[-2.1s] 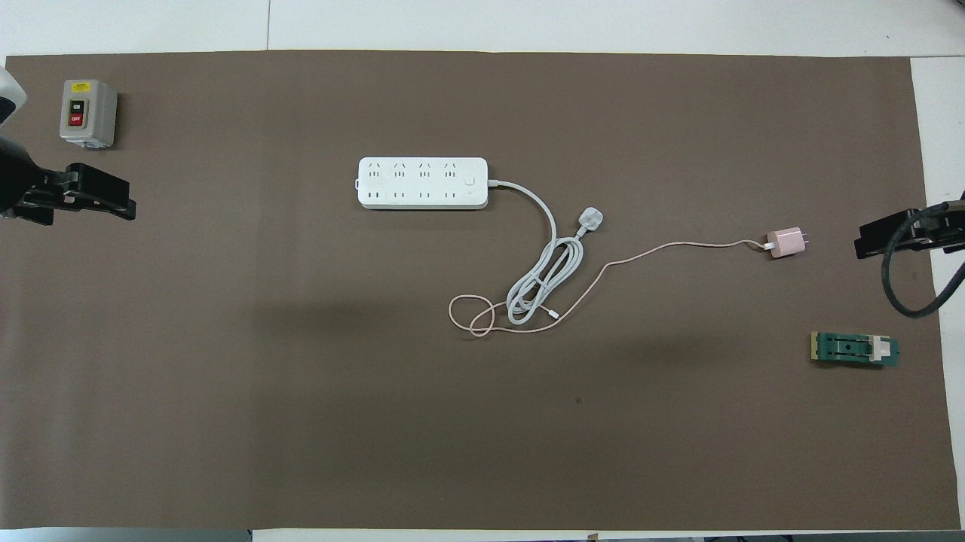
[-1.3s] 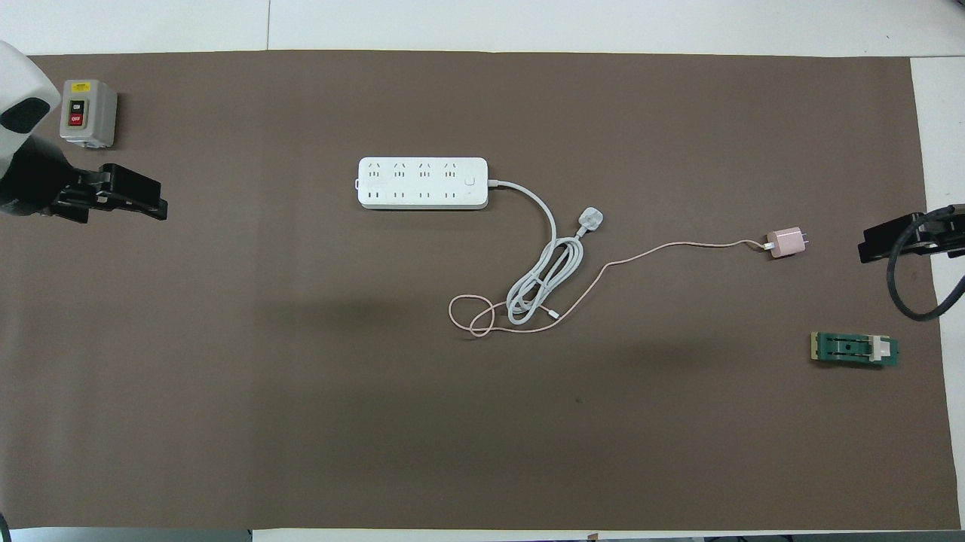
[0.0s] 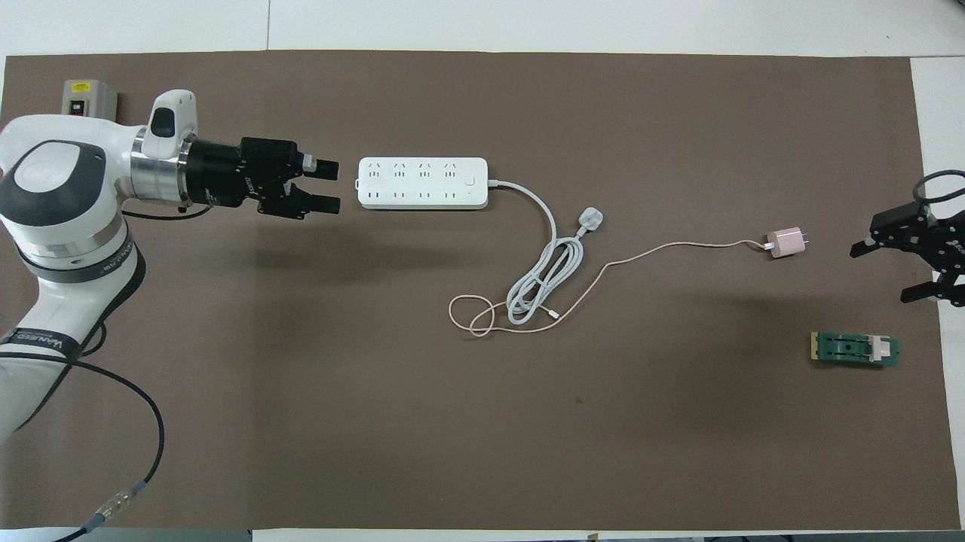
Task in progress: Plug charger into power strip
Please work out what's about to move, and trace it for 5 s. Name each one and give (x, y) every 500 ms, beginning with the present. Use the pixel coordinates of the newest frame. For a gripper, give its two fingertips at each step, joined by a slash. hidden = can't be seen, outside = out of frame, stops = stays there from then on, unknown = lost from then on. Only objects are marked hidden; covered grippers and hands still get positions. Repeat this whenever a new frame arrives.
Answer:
pink charger: (786, 242) (786, 242) (786, 242) (786, 242) (786, 244) (782, 244) (746, 225) (669, 199) (574, 179) (491, 177) (438, 187)
robot's left gripper: (335, 171)/(337, 204) (355, 193)/(363, 217) (386, 188)/(393, 208) (406, 188)/(414, 207) (413, 187)/(422, 207) (416, 188)/(426, 209) (415, 188)/(425, 208) (410, 186)/(417, 204) stops
robot's right gripper: (903, 293)/(854, 252) (845, 289)/(821, 238) (820, 276)/(803, 224) (801, 268)/(783, 220) (796, 263)/(782, 226) (791, 259)/(782, 233) (754, 236)/(745, 208) (680, 209)/(673, 179) (582, 194)/(578, 163) (494, 192)/(493, 160) (445, 209)/(443, 176)

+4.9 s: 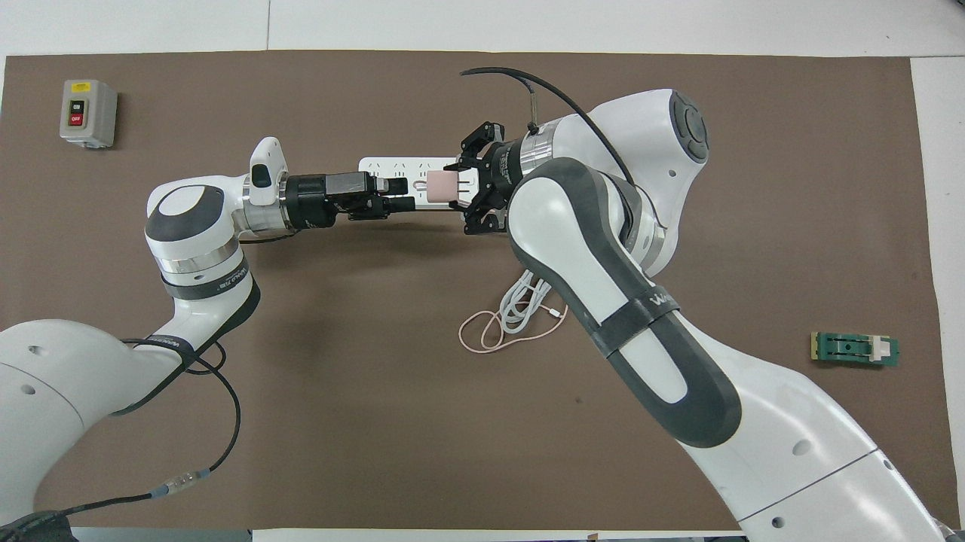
pink charger: (442, 185) (424, 196) (424, 199) (424, 200) (421, 199) (419, 199) (419, 199) (414, 181) (378, 151) (307, 155) (182, 197)
robot's left gripper: (404, 184)/(411, 201) (406, 187)/(413, 203) (408, 187)/(415, 203) (408, 188)/(416, 204) (411, 189)/(418, 203) (421, 193)/(423, 199) (421, 193)/(423, 199) (416, 176)/(418, 182) (381, 145)/(379, 154) (326, 144)/(316, 155) (187, 194)/(173, 204)
robot's right gripper: (451, 205)/(449, 172) (434, 214)/(431, 181) (434, 216)/(431, 184) (433, 218)/(431, 186) (430, 216)/(427, 184) (429, 216)/(427, 184) (428, 223)/(424, 179) (450, 215)/(447, 155) (497, 190)/(496, 128) (584, 192)/(575, 127) (686, 211)/(656, 147)

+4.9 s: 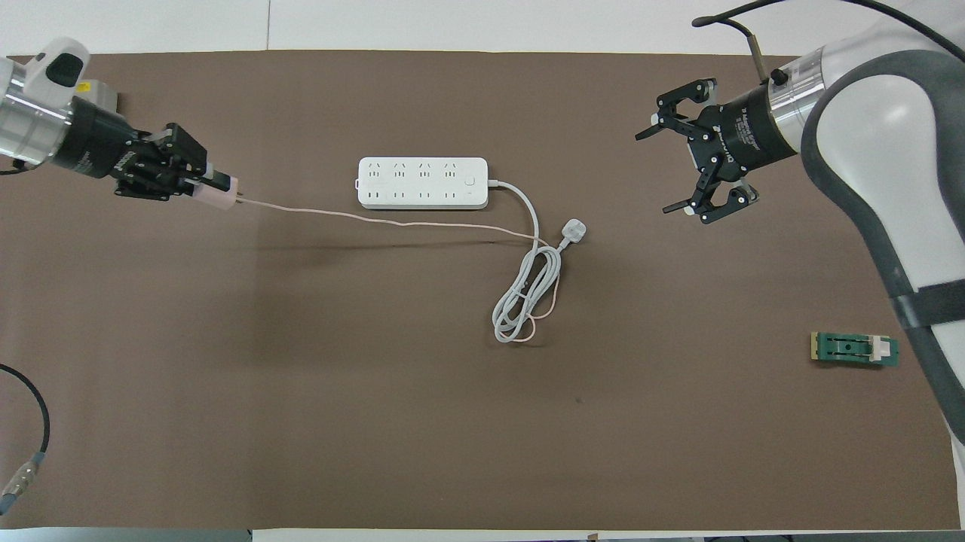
pink charger: (216, 191) (41, 223) (2, 220) (43, 199) (162, 169) (214, 155) hidden hidden hidden hidden (120, 184)
robot's left gripper: (224, 184)/(211, 195) (45, 223)/(29, 225) outside outside (194, 152)/(177, 171) (258, 142)/(247, 163) (71, 165)/(50, 183) outside outside outside (132, 172)/(114, 193)
robot's right gripper: (666, 205)/(642, 139) (768, 228)/(715, 180) (875, 228)/(799, 214) (940, 236)/(857, 243) (952, 263)/(868, 270) (957, 251)/(873, 258) (950, 254)/(867, 261) stops

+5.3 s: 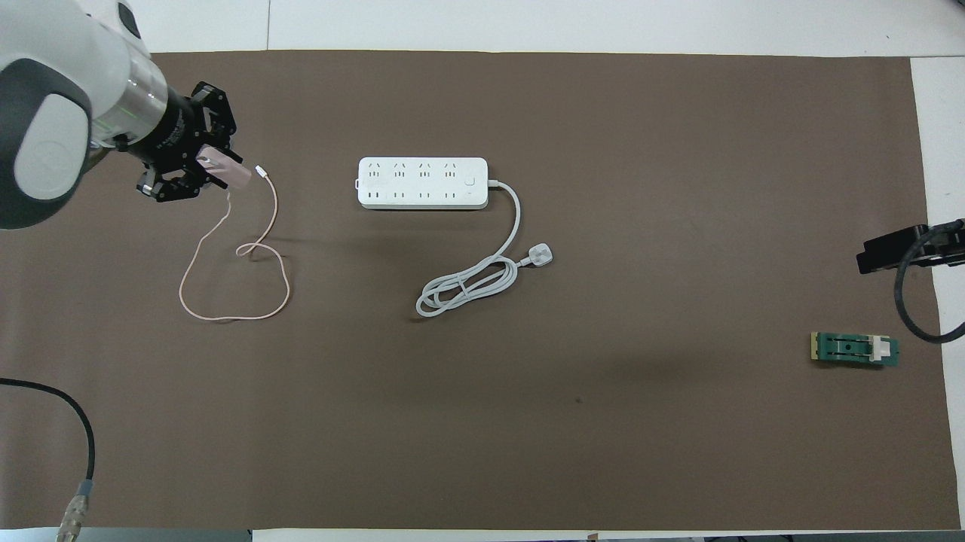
pink charger: (225, 169) (307, 164) (341, 179) (354, 179) (367, 187) (368, 188) stops
robot's left gripper: (224, 160)/(211, 182) (305, 154)/(299, 175) (335, 173)/(331, 192) (351, 169)/(349, 188) (362, 178)/(360, 197) (363, 179)/(361, 197) stops

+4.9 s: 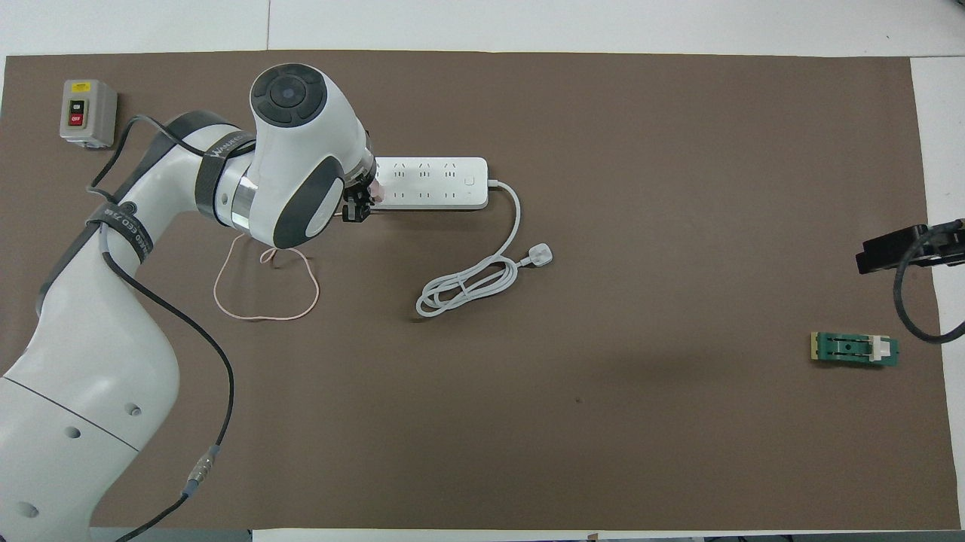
robot's left gripper: (368, 182)/(367, 200) (369, 183)/(368, 201) (369, 183)/(369, 201) (355, 164)/(354, 201) (307, 128)/(307, 187) (217, 114)/(192, 173) (106, 124)/(55, 173) (9, 194)/outside outside outside (90, 216)/(2, 236)

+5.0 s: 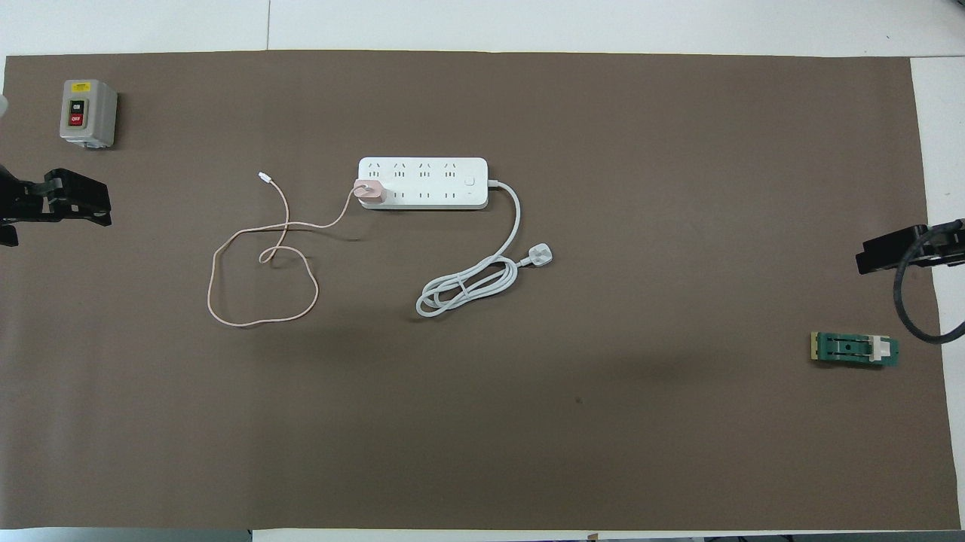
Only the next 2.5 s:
robot's left gripper: (98, 216)/(10, 236) (38, 226)/outside (54, 238)/outside (73, 240)/outside (82, 257)/outside (86, 266)/(4, 272)

